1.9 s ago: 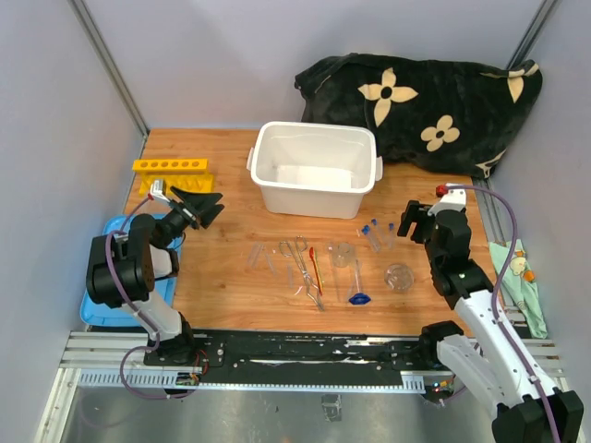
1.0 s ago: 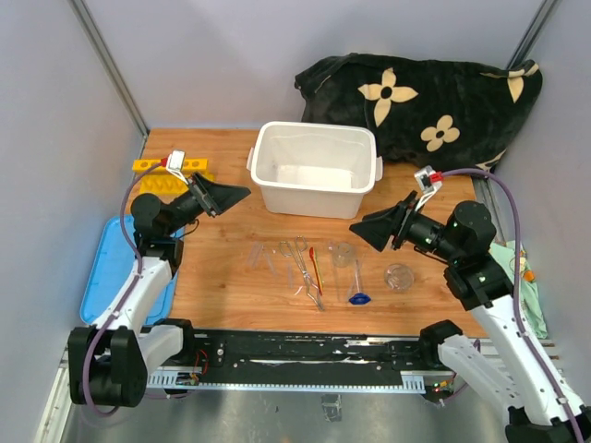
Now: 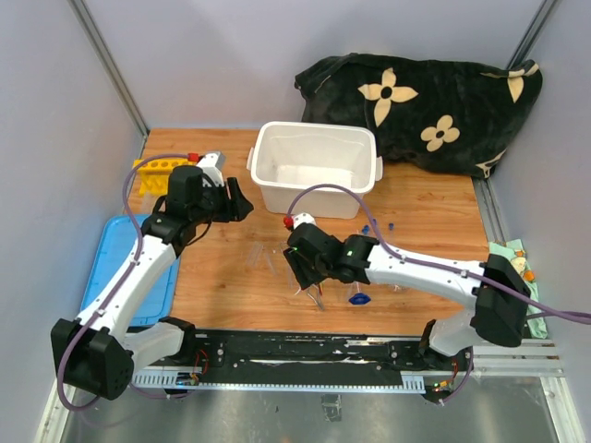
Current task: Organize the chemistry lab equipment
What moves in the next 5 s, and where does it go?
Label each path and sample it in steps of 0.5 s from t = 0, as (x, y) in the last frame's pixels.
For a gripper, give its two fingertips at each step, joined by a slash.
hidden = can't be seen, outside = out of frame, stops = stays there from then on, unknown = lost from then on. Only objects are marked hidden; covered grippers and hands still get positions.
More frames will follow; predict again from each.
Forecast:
clear glass test tube: (290, 275) hidden hidden hidden hidden hidden hidden hidden (278, 250) stops
robot's left gripper: (237, 205)/(253, 206) (253, 216)/(274, 218) (256, 220)/(263, 220) (243, 215)/(262, 214) (241, 217)/(261, 216) (241, 217)/(260, 216) (252, 223)/(270, 221) (267, 231)/(273, 229) stops
robot's right gripper: (298, 278)/(314, 269) (291, 282)/(302, 275) (289, 288)/(299, 281) (286, 288)/(295, 283) (287, 286)/(294, 282) (290, 284)/(292, 283) (308, 277)/(310, 276) (293, 271)/(295, 270) (282, 260)/(284, 259) stops

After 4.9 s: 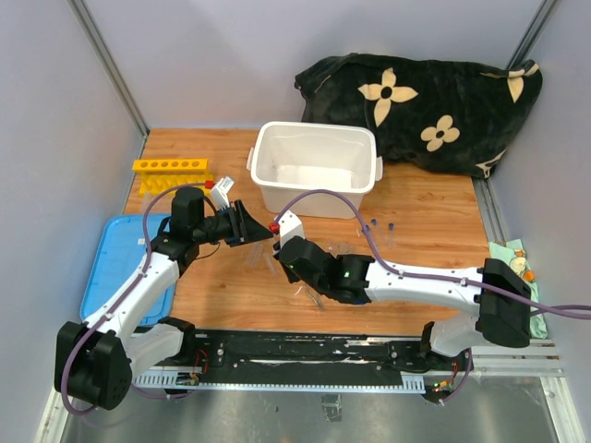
clear glass test tube: (275, 248) (274, 248) (273, 247) (272, 246) (271, 244) (263, 236) (240, 207) hidden hidden hidden hidden
robot's left gripper: (267, 235)/(272, 234) (268, 235)/(272, 234) (268, 235)/(272, 234) (269, 235)/(271, 234) (268, 234)/(270, 233) (260, 225)/(262, 224) (223, 188)/(226, 187) (192, 178)/(196, 177) (186, 161)/(189, 160) (171, 164)/(175, 163) (155, 163)/(158, 162)
robot's right gripper: (281, 259)/(283, 257) (281, 258)/(283, 257) (279, 257)/(281, 256) (277, 256)/(279, 254) (276, 257)/(281, 254) (278, 263)/(290, 254) (317, 263)/(329, 255) (339, 259)/(353, 252) stops

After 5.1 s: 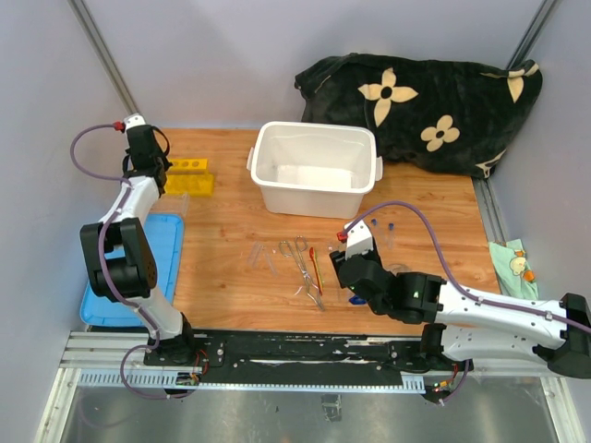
robot's left gripper: (153, 162)/(156, 160) (152, 162)/(155, 161) (150, 162)/(153, 161) (150, 162)/(153, 161) (152, 163)/(155, 161) (153, 164)/(156, 163) (154, 165)/(157, 164) (155, 172)/(164, 167) (157, 161)/(174, 150) (208, 203)/(223, 193) (210, 208)/(224, 202)
robot's right gripper: (339, 261)/(356, 253) (338, 261)/(356, 253) (339, 259)/(358, 251) (340, 257)/(359, 249) (341, 256)/(359, 249) (344, 257)/(362, 249) (345, 257)/(364, 250) (345, 258)/(363, 250) (335, 263)/(352, 254) (301, 267)/(318, 256) (274, 275)/(286, 267)

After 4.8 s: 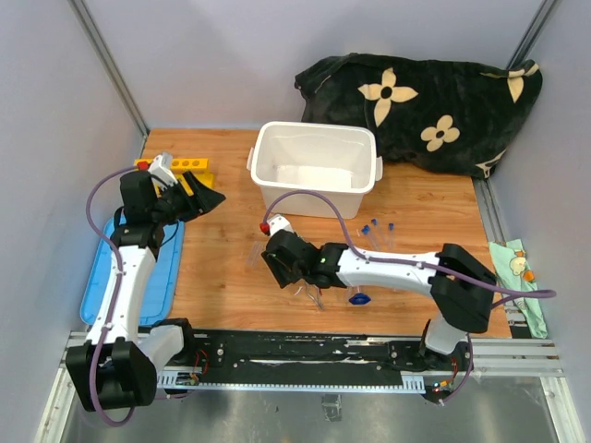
robot's left gripper: (208, 203)/(224, 196) (211, 216)/(225, 210) (211, 218)/(225, 211) (212, 222)/(226, 215) (222, 225)/(235, 218) (251, 231)/(263, 227) (274, 227)/(282, 223) (280, 227)/(287, 223) stops
robot's right gripper: (277, 274)/(291, 264) (266, 272)/(277, 264) (270, 271)/(280, 264) (271, 272)/(275, 269) (279, 271)/(280, 270) (299, 258)/(299, 257) (299, 257)/(299, 257) (294, 250)/(295, 250) stops

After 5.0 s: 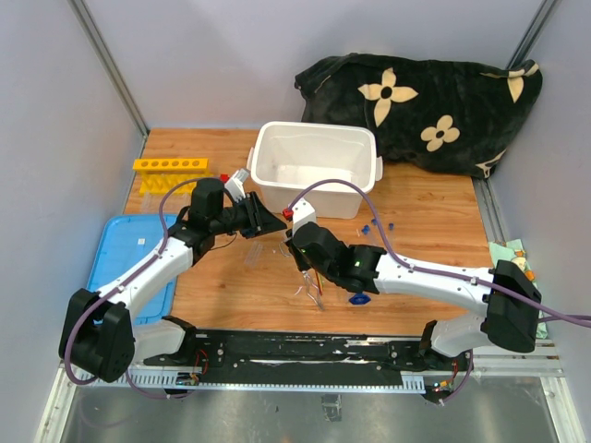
clear glass test tube: (286, 239) (286, 239) (285, 238) (284, 238) (257, 210) hidden hidden hidden hidden hidden hidden
robot's left gripper: (283, 227)/(286, 225) (283, 228)/(287, 227) (284, 228)/(286, 227) (283, 229)/(285, 228) (256, 198)/(259, 198) (181, 169)/(185, 168) (168, 162)/(171, 161) (160, 152)/(163, 151) (161, 156)/(164, 155) (162, 162)/(165, 161) (162, 164)/(165, 162)
robot's right gripper: (292, 247)/(293, 247) (291, 247)/(292, 247) (291, 247)/(292, 247) (287, 251)/(295, 245) (297, 255)/(306, 249) (311, 259)/(320, 253) (314, 259)/(323, 253) (315, 257)/(323, 251) (316, 255)/(325, 250) stops

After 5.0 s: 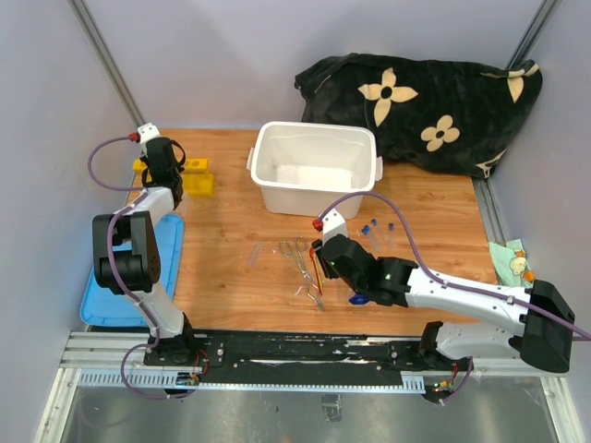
robot's left gripper: (162, 163)/(165, 162) (164, 164)/(167, 163) (163, 171)/(175, 165) (164, 160)/(180, 150) (197, 193)/(213, 185) (193, 205)/(209, 197) (197, 210)/(213, 202) (199, 212)/(215, 204) (200, 212)/(215, 204) (202, 214)/(217, 207) (206, 218)/(220, 211)
robot's right gripper: (321, 254)/(329, 249) (321, 254)/(330, 249) (322, 254)/(330, 249) (318, 257)/(326, 252) (273, 258)/(285, 251) (248, 260)/(261, 255) (256, 259)/(269, 255) (254, 256)/(267, 252) (253, 257)/(265, 253) (255, 259)/(266, 255) (271, 265)/(278, 262)

